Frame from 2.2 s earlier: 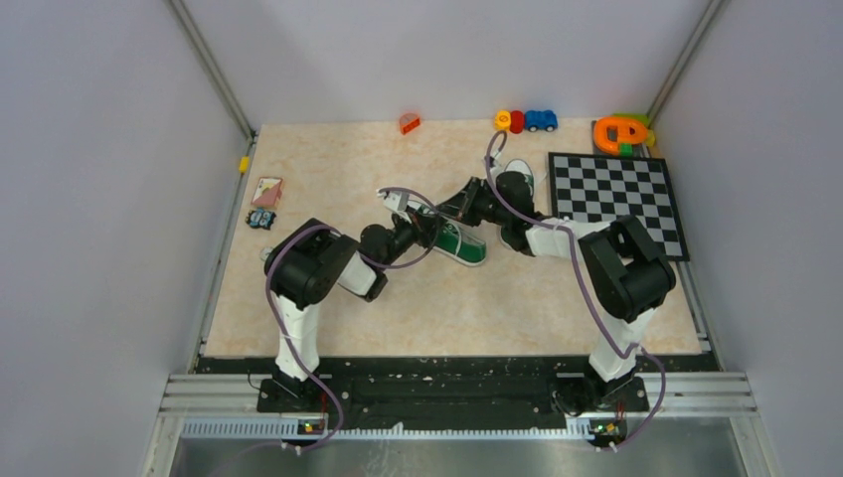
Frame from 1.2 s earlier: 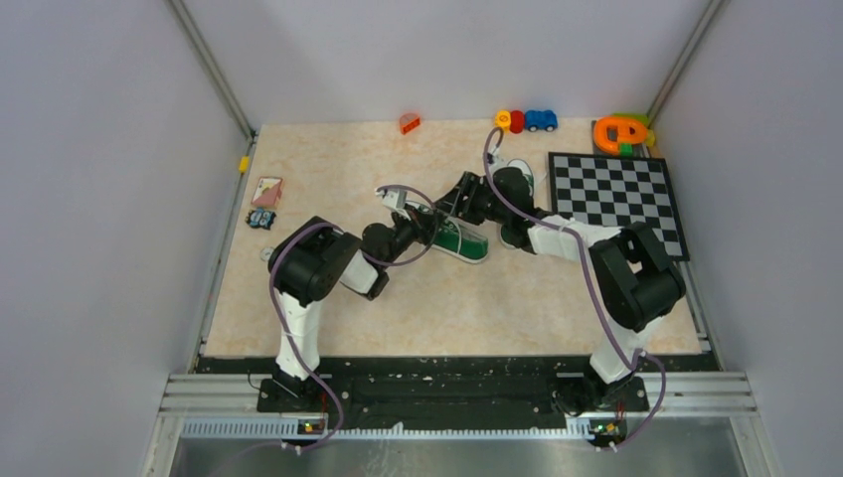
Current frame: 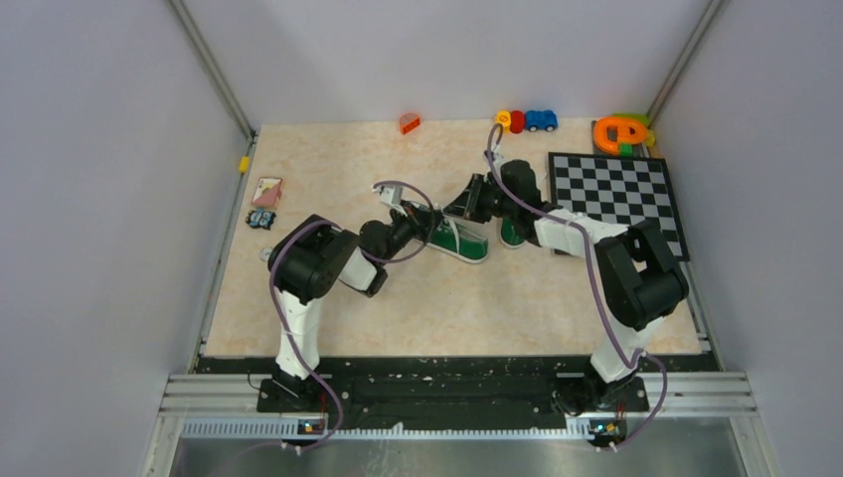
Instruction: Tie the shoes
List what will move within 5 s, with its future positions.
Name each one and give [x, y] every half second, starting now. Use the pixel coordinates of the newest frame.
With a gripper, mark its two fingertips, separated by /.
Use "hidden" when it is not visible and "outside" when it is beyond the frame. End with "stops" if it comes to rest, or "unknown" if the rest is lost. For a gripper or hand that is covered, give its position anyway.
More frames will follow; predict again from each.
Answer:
robot's right gripper: [445, 210]/[447, 211] [445, 212]/[446, 212] [445, 217]/[446, 217] [445, 220]/[446, 220] [447, 223]/[452, 224] [449, 222]/[455, 223] [451, 211]/[463, 212] [466, 199]/[468, 199] [465, 208]/[467, 207] [459, 214]/[461, 213] [454, 220]/[456, 219]

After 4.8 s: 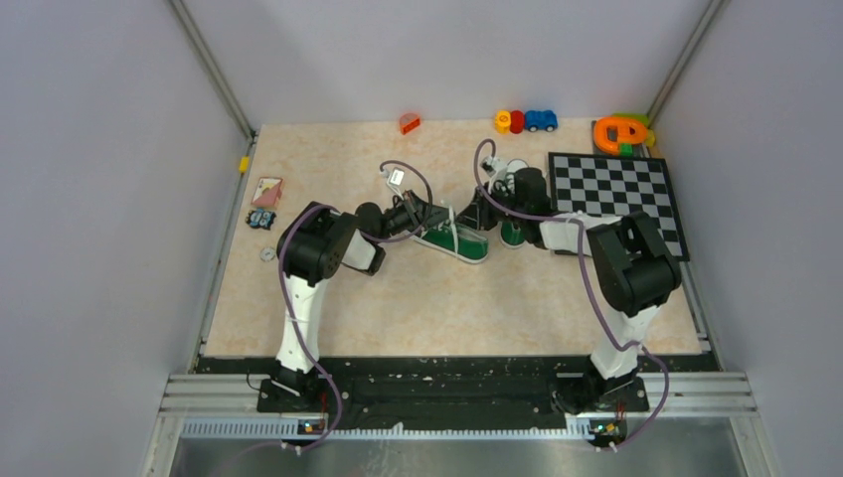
robot's left gripper: [453, 210]/[453, 210] [453, 209]/[453, 209] [453, 210]/[453, 210] [452, 213]/[452, 213] [445, 216]/[446, 217] [426, 207]/[444, 213] [376, 203]/[399, 197] [414, 225]/[428, 214] [420, 216]/[433, 202] [433, 211]/[440, 203] [434, 212]/[434, 212]

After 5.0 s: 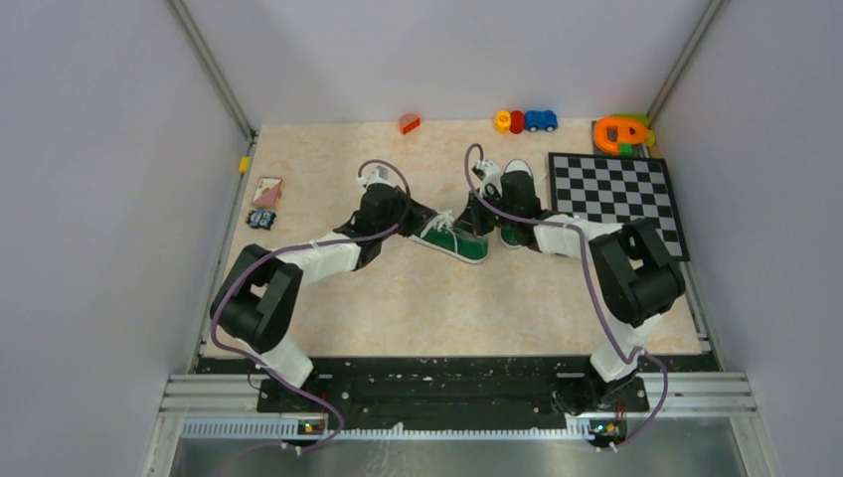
robot's left gripper: [435, 212]/[435, 212] [431, 228]/[431, 228] [429, 244]/[429, 244] stops
robot's right gripper: [454, 224]/[454, 224] [460, 223]/[460, 223] [467, 222]/[467, 222] [471, 218]/[473, 218] [449, 217]/[458, 213] [443, 217]/[452, 213] [443, 222]/[450, 218] [448, 220]/[449, 220] [456, 216]/[456, 216] [467, 220]/[467, 220] [472, 226]/[472, 226]

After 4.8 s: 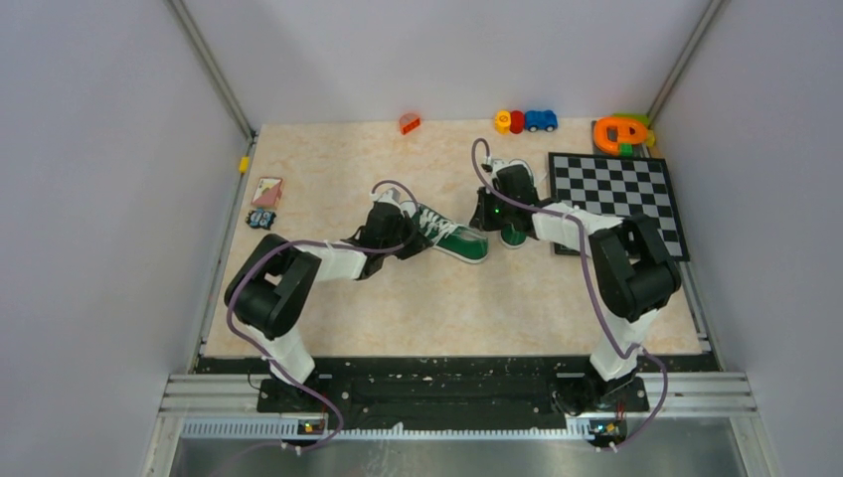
robot's left gripper: [430, 242]/[430, 242] [432, 236]/[432, 236] [430, 221]/[430, 221] [431, 228]/[431, 228] stops
robot's right gripper: [473, 223]/[473, 223] [469, 229]/[469, 229] [443, 258]/[443, 258] [464, 245]/[464, 245] [465, 235]/[468, 235] [461, 229]/[469, 228] [459, 228]/[470, 226] [459, 228]/[461, 228] [456, 232]/[459, 231] [461, 231]/[468, 230] [462, 227]/[472, 225]

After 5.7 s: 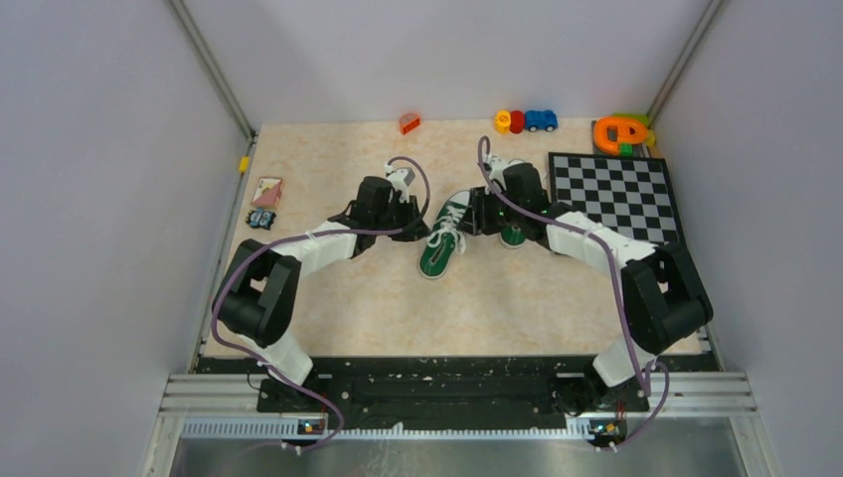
robot's right gripper: [459, 227]/[467, 225] [454, 232]/[461, 230] [452, 238]/[458, 237] [452, 233]/[452, 233] [452, 230]/[452, 230] [451, 227]/[451, 227] [450, 230]/[450, 230] [444, 232]/[444, 232] [446, 233]/[448, 232] [442, 227]/[446, 226] [448, 226]/[451, 225]

